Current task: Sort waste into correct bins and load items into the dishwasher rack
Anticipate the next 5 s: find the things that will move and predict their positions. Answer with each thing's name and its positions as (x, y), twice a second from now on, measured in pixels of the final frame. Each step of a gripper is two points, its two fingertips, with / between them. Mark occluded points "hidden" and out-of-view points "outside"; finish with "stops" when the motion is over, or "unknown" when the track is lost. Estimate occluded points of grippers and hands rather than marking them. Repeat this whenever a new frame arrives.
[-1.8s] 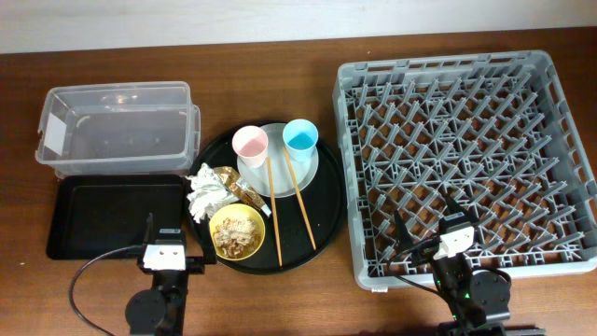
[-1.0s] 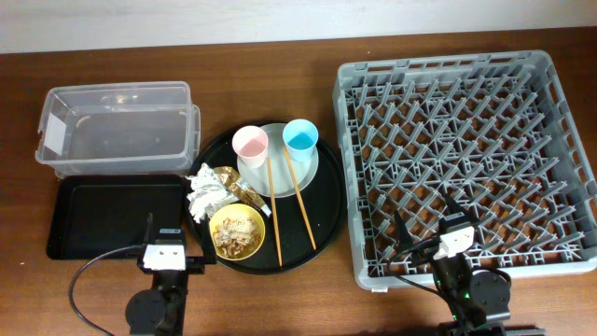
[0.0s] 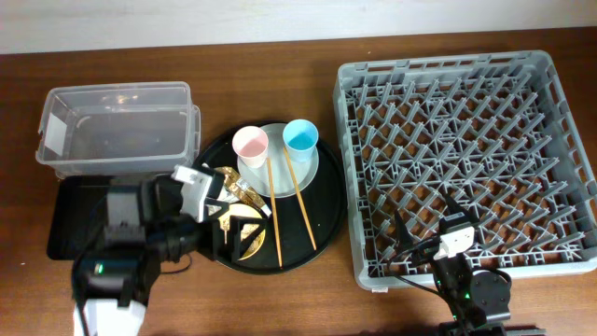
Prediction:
yellow bowl: (237, 231) (237, 231) (236, 230) (176, 214) (104, 206) (104, 201) (129, 214) (143, 217) (140, 212) (140, 212) hidden
food scraps: (236, 235) hidden hidden hidden (100, 227) (104, 233) stops
crumpled white napkin: (211, 193) (211, 193) (211, 193) (211, 193) (211, 193) (211, 193) (211, 193) (211, 193) hidden hidden (183, 148)
left gripper: (248, 185)/(262, 224) (250, 222)/(278, 244) (256, 227)/(269, 237) (191, 204)/(197, 210) (103, 195)/(108, 198) (93, 194)/(98, 198) (130, 201)/(135, 208) (195, 186)/(200, 209) (217, 182)/(224, 202) (208, 173)/(216, 180) (185, 135)/(192, 144)

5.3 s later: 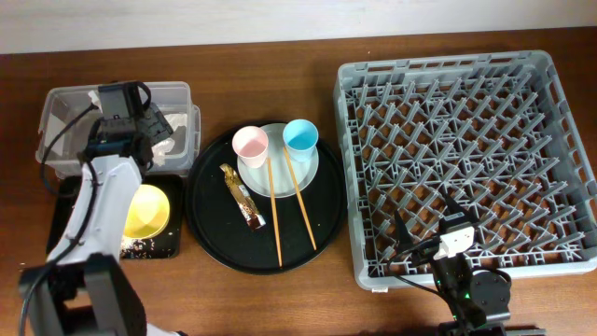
gold wrapper: (243, 196) (243, 196) (237, 197) (149, 113) (167, 129) stops
wooden chopstick: (274, 212) (274, 212) (274, 212) (274, 212) (274, 212) (274, 212) (274, 212) (274, 212) (274, 212) (274, 212) (324, 188)
pink cup: (250, 146) (250, 146) (252, 146) (252, 146) (252, 146) (252, 146) (252, 146) (252, 146) (252, 146) (252, 146) (261, 138)
left gripper: (162, 119)/(171, 133) (230, 193)/(254, 207) (232, 194)/(241, 200) (148, 116)/(157, 119) (161, 121)/(190, 146) (110, 175)/(132, 196) (67, 195)/(81, 205) (58, 199)/(71, 207) stops
right gripper: (396, 213)/(446, 195) (396, 213)/(446, 195) (396, 213)/(446, 195) (396, 213)/(446, 195) (396, 213)/(446, 195) (396, 213)/(446, 195) (395, 214)/(445, 193) (358, 217)/(398, 200) (312, 219)/(340, 210) (267, 222)/(282, 220) (321, 199)/(329, 198)

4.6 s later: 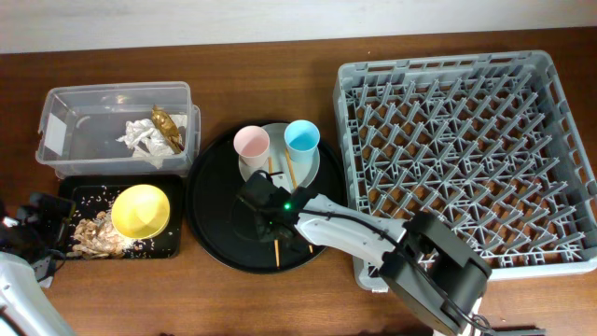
wooden chopstick: (274, 212) (342, 180) (364, 177) hidden hidden hidden hidden hidden hidden hidden hidden
wooden chopstick: (298, 200) (298, 200) (298, 200) (298, 200) (298, 200) (298, 200) (298, 201) (301, 206) (353, 173) (371, 170) (368, 178)
pink cup: (252, 146) (264, 136) (271, 131) (271, 131) (271, 131) (271, 131) (271, 131) (267, 134) stops
right gripper: (271, 222)/(279, 221) (340, 191)/(347, 190) (362, 177)/(373, 175) (299, 196)/(318, 192) (296, 207)/(306, 205) (296, 208)/(304, 206) (296, 207)/(303, 205) (299, 211)/(305, 209) (350, 181)/(357, 180) (363, 163)/(377, 160) (322, 159)/(339, 153)

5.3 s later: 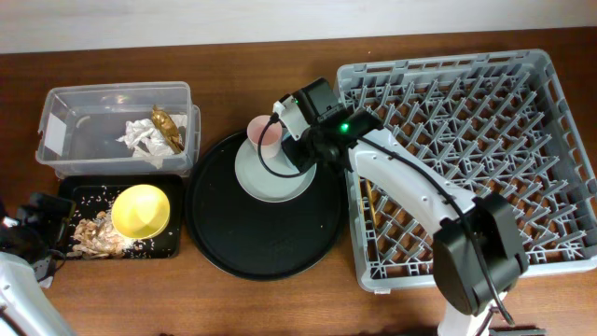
blue cup: hidden hidden (326, 107) (344, 101) (340, 97) (351, 95) (363, 102) hidden (363, 116) stops
right gripper: (295, 157)/(311, 149) (301, 162)/(310, 156) (330, 116)/(340, 106) (353, 109)/(360, 100) (350, 106)/(357, 97) (359, 110)/(367, 99) (357, 127)/(368, 114) (286, 150)/(304, 137) (255, 157)/(269, 146) (259, 153)/(268, 147) (281, 154)/(289, 148)

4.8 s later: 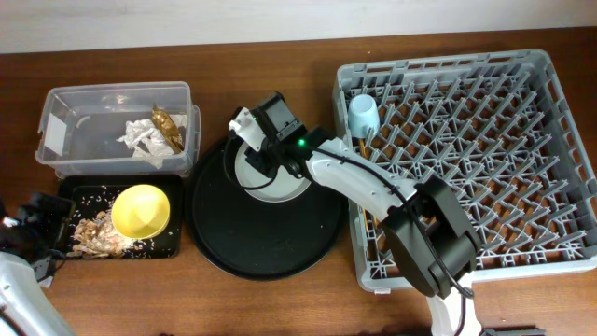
pink cup: hidden hidden (355, 150) (368, 150) (375, 172) (378, 183) hidden hidden (378, 183) stops
light grey plate: (275, 164) (275, 164) (275, 164) (275, 164) (275, 164) (275, 164) (272, 175) (268, 192) (291, 137) (390, 83) (414, 93)
right gripper: (257, 155)/(265, 148) (318, 153)/(325, 147) (360, 155)/(367, 148) (370, 168)/(377, 160) (391, 172)/(398, 165) (327, 180)/(341, 172) (283, 185)/(298, 177) (295, 181)/(304, 175) (319, 139)/(327, 134) (378, 104)/(386, 102) (394, 103)/(409, 103)

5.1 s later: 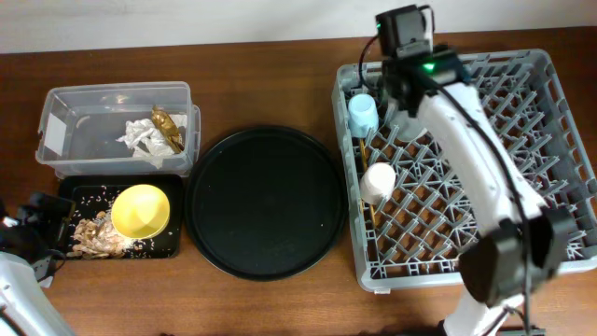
yellow bowl: (140, 212) (140, 212) (144, 210) (149, 205) (241, 191) (281, 200) (286, 219) (284, 219) (288, 214) (344, 173) (404, 157)
right gripper: (394, 105)/(410, 105) (152, 222)/(169, 211) (155, 224)/(164, 218) (161, 221)/(169, 217) (230, 201)/(237, 197) (262, 210)/(270, 206) (269, 232)/(276, 229) (272, 234)/(281, 229) (274, 232)/(282, 227) (334, 185)/(341, 180) (404, 159)/(409, 161)

